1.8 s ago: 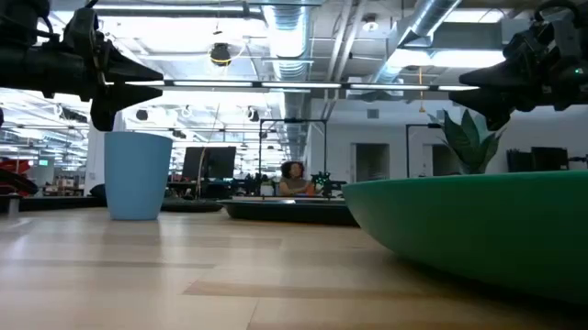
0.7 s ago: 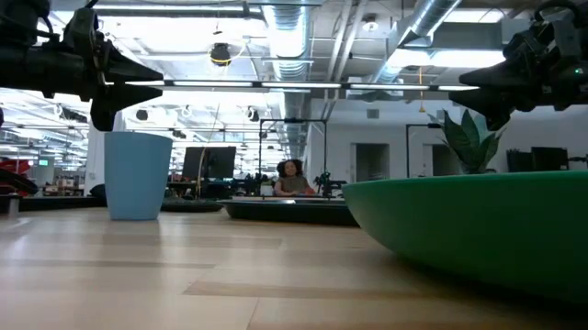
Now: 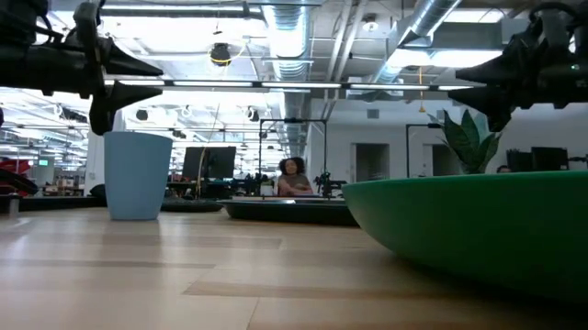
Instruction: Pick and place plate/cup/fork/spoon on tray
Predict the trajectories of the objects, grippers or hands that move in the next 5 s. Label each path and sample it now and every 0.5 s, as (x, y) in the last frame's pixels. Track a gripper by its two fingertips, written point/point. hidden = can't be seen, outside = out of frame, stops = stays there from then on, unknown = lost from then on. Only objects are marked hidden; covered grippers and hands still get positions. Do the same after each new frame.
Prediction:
green plate: (496, 233) (496, 233) (496, 233) (496, 233) (496, 233) (496, 233) (500, 232) (507, 230) (512, 229) stops
metal spoon with red handle: hidden hidden hidden hidden hidden hidden hidden hidden (502, 106) (452, 84) (368, 46)
robot's left gripper: (162, 91)/(162, 75) (160, 90)/(161, 73) (158, 39)/(154, 18) (181, 5)/outside (180, 3)/outside (180, 14)/outside (178, 29)/outside (176, 34)/(182, 3) (175, 37)/(181, 6) (175, 37)/(181, 6) (230, 6)/outside
robot's right gripper: (456, 72)/(448, 93) (453, 69)/(449, 98) (462, 8)/(453, 38) (462, 34)/(452, 57) outside/(513, 77) outside/(547, 140) outside/(570, 256) outside (563, 195)/(562, 195) (337, 1)/(337, 1) outside

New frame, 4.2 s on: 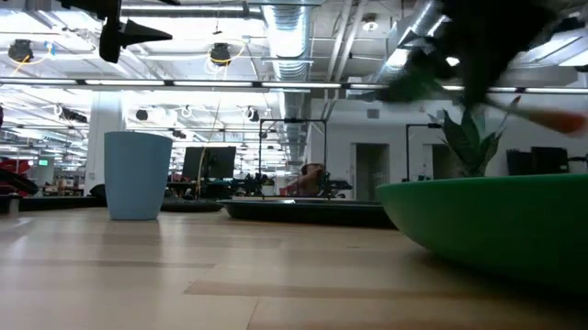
metal spoon with red handle: (502, 106) (418, 69) (335, 31) (296, 26) (294, 29) (290, 49) (274, 111) (279, 177) (285, 192) stops
robot's left gripper: (175, 37)/(181, 7) (186, 6)/outside (253, 4)/outside (298, 22)/outside (302, 27)/(300, 0) (300, 31)/(300, 31) (282, 102)/(282, 102) (297, 174)/(297, 174) (309, 189)/(309, 189) (304, 195)/(304, 195) (298, 200)/(298, 200)
robot's right gripper: (470, 108)/(470, 108) outside outside (294, 11)/(294, 11) (294, 13)/(294, 13) (294, 34)/(295, 39) (337, 47)/(343, 77) (359, 22)/(363, 50) stops

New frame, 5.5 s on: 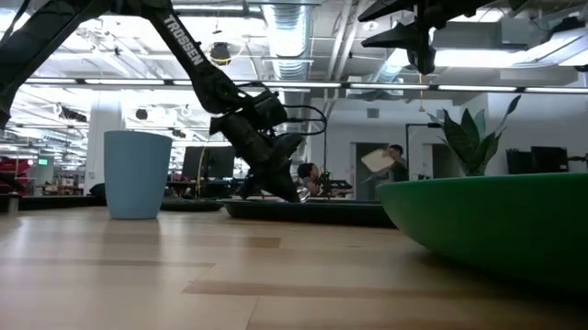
robot's left gripper: (297, 204)/(297, 204) (298, 204)/(298, 204) (298, 206)/(299, 205) (298, 205)/(305, 200) (281, 199)/(291, 195) (299, 190)/(307, 189) (306, 185)/(314, 184) (294, 114)/(299, 107) (267, 46)/(271, 38) (250, 55)/(255, 45) (247, 54)/(252, 44)
robot's right gripper: (360, 19)/(364, 45) (360, 19)/(364, 45) (360, 19)/(364, 45) (360, 19)/(364, 45) (361, 21)/(365, 47) (364, 29)/(369, 54) (366, 26)/(370, 51) (454, 18)/(458, 59) outside outside (572, 211)/(567, 227)

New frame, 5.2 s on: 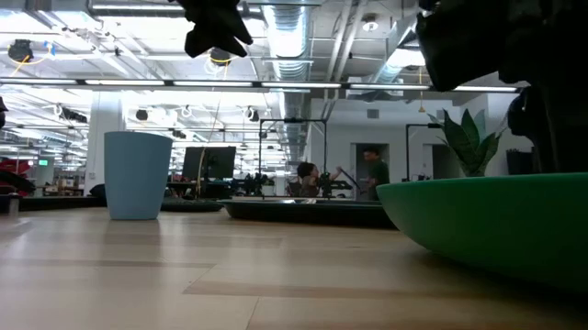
metal fork with red handle: hidden hidden hidden hidden (522, 151) (446, 111) (419, 116) (392, 121) (373, 123) (367, 121) (342, 120)
robot's left gripper: (246, 55)/(251, 45) (245, 56)/(250, 46) (246, 57)/(251, 47) (246, 57)/(251, 48) (257, 51)/(264, 40) (296, 67)/(301, 52) (311, 97)/(318, 83) (326, 94)/(333, 80) (320, 100)/(328, 87) (323, 95)/(324, 93) (317, 105)/(317, 105)
robot's right gripper: outside/(581, 228) outside/(586, 252) outside outside (514, 121)/(514, 121) (409, 106)/(410, 106) (364, 115)/(365, 115) (360, 117)/(362, 117) (353, 118)/(354, 118) (347, 115)/(349, 116) (350, 102)/(362, 107)

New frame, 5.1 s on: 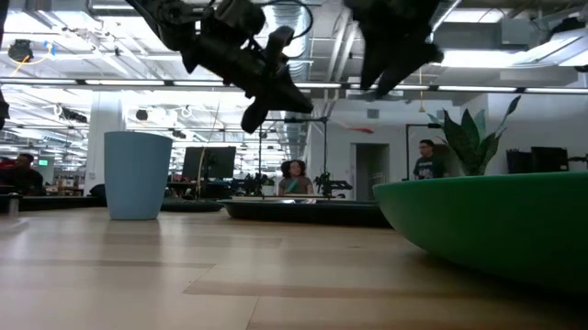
green plate: (511, 229) (511, 229) (511, 229) (511, 229) (511, 229) (511, 229) (511, 229) (511, 229) (500, 190) (487, 142) (474, 93)
metal fork with red handle: (336, 120) (324, 154) (311, 187) (311, 189) (313, 193) (319, 199) stops
robot's left gripper: (311, 110)/(311, 110) (309, 130)/(309, 130) (328, 164)/(328, 164) (326, 174)/(326, 174) (324, 178)/(324, 178) (324, 183)/(325, 180) (321, 134)/(321, 129) (310, 18)/(305, 3) outside outside outside
robot's right gripper: (361, 92)/(377, 100) (410, 46)/(431, 59) (411, 61)/(435, 72) (408, 65)/(433, 76) (406, 67)/(431, 78) (405, 67)/(431, 78) (434, 64)/(460, 79) outside outside outside outside

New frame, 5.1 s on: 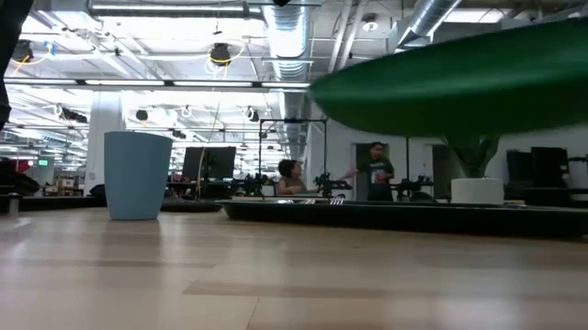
green plate: (471, 83) (417, 70) (399, 62) (414, 84) (441, 138) (454, 168) (463, 192) (466, 196) stops
robot's left gripper: outside (336, 27)/outside (335, 16)/outside outside outside outside outside outside outside (177, 23)/(183, 10) (148, 125)/(161, 115)
robot's right gripper: outside (481, 48)/(481, 48) (473, 52)/(473, 52) (470, 53)/(470, 53) (497, 128)/(497, 128) (507, 163)/(507, 163) (528, 189)/(529, 189) (522, 195)/(541, 198) (500, 160)/(521, 165) (362, 53)/(371, 70) (310, 75)/(322, 93)

